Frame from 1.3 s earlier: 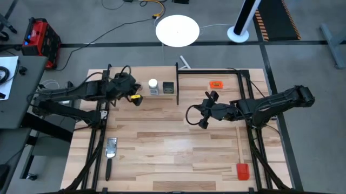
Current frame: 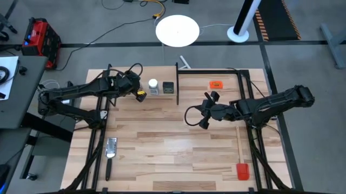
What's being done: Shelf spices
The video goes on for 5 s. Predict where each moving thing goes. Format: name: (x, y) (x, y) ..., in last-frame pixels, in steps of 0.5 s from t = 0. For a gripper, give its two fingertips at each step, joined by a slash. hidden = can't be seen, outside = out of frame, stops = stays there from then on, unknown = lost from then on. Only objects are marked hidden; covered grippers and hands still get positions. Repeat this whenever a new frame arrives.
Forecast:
robot's left gripper: (139, 85)/(139, 85) (140, 86)/(140, 86) (141, 87)/(141, 87) (140, 88)/(140, 88) (140, 89)/(140, 89) (140, 87)/(140, 87) (144, 85)/(144, 85) (149, 102)/(149, 102) (148, 110)/(148, 110) (139, 110)/(139, 110) (137, 112)/(137, 112)
robot's right gripper: (195, 107)/(195, 107) (195, 107)/(196, 107) (195, 107)/(196, 107) (195, 107)/(196, 107) (196, 108)/(196, 107) (196, 108)/(196, 107) (196, 109)/(196, 108) (196, 112)/(196, 112) (194, 113)/(195, 113) (190, 111)/(190, 109) (186, 100)/(187, 95)

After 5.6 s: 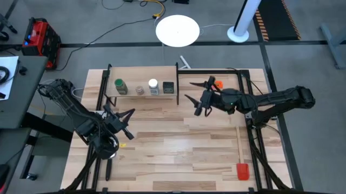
dark square spice tin: (168, 87) (168, 87) (168, 87) (168, 87) (168, 87) (168, 88) (167, 91) (166, 104) (169, 110) (171, 114) (171, 116)
robot's left gripper: (135, 109)/(135, 109) (135, 96)/(135, 96) stops
robot's right gripper: (185, 96)/(189, 84) (180, 92)/(183, 81) (170, 91)/(173, 81) (167, 91)/(169, 81) (167, 92)/(169, 82) (167, 90)/(168, 84) (167, 91)/(167, 86) (165, 105)/(165, 100) (169, 110)/(169, 105) (172, 115)/(171, 110) (171, 116)/(171, 111)

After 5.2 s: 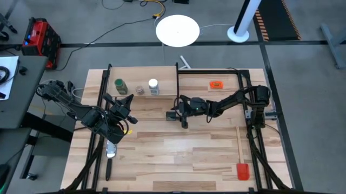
robot's left gripper: (133, 94)/(133, 94) (133, 94)/(133, 94) (134, 95)/(134, 95) (144, 96)/(144, 96) (151, 93)/(151, 93) (151, 90)/(151, 90) (158, 93)/(158, 93) (153, 92)/(153, 92) (150, 90)/(150, 90) (153, 91)/(153, 91) (156, 93)/(156, 93)
robot's right gripper: (171, 118)/(171, 110) (171, 117)/(171, 109) (167, 102)/(169, 92) (165, 89)/(167, 80) (166, 90)/(167, 81) (166, 90)/(168, 82) (166, 91)/(168, 82) (165, 86)/(167, 77) (164, 86)/(167, 75) (162, 88)/(165, 78) (159, 87)/(162, 77)

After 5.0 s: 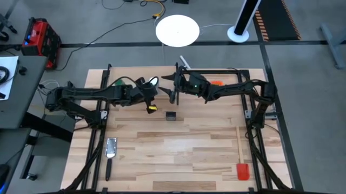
white-capped spice bottle: (154, 85) (154, 85) (154, 85) (154, 86) (154, 87) (154, 87) (154, 87) (154, 88) (156, 93) (161, 104) (179, 109)
robot's left gripper: (156, 93)/(156, 93) (152, 92)/(152, 92) (150, 90)/(150, 90) (150, 95)/(150, 95) (151, 97)/(151, 97) (151, 96)/(151, 96) (152, 97)/(152, 97) (152, 98)/(152, 98) (149, 99)/(149, 99) (146, 96)/(146, 96) (146, 96)/(146, 96)
robot's right gripper: (159, 87)/(162, 77) (156, 84)/(158, 74) (150, 86)/(153, 77) (150, 88)/(152, 78) (150, 88)/(152, 78) (150, 88)/(152, 78) (150, 88)/(152, 80) (151, 88)/(153, 80) (153, 91)/(153, 84) (159, 104)/(157, 97) (177, 111)/(175, 103)

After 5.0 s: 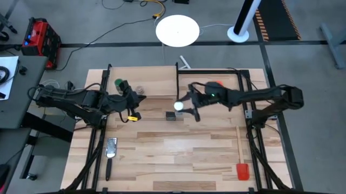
white-capped spice bottle: (179, 109) (187, 115) (185, 119) stops
robot's left gripper: (146, 96)/(146, 96) (146, 95)/(146, 95) (147, 95)/(147, 95) (148, 97)/(148, 97) (148, 97)/(148, 97) (143, 87)/(143, 87) (142, 87)/(145, 92) (139, 81)/(144, 87) (138, 84)/(142, 90) stops
robot's right gripper: (177, 111)/(175, 103) (186, 117)/(185, 109) (183, 120)/(182, 113) (183, 123)/(181, 115) (182, 122)/(181, 113) (185, 119)/(184, 109) (187, 112)/(187, 102) (185, 108)/(185, 98) stops

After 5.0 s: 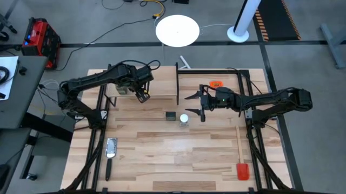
robot's left gripper: (138, 86)/(142, 92) (138, 87)/(142, 92) (139, 88)/(142, 92) (140, 88)/(144, 94) (141, 92)/(145, 97) (143, 106)/(144, 111) (147, 124)/(145, 129) (149, 123)/(147, 129) (147, 124)/(146, 130) (146, 122)/(145, 131) (147, 120)/(146, 129)

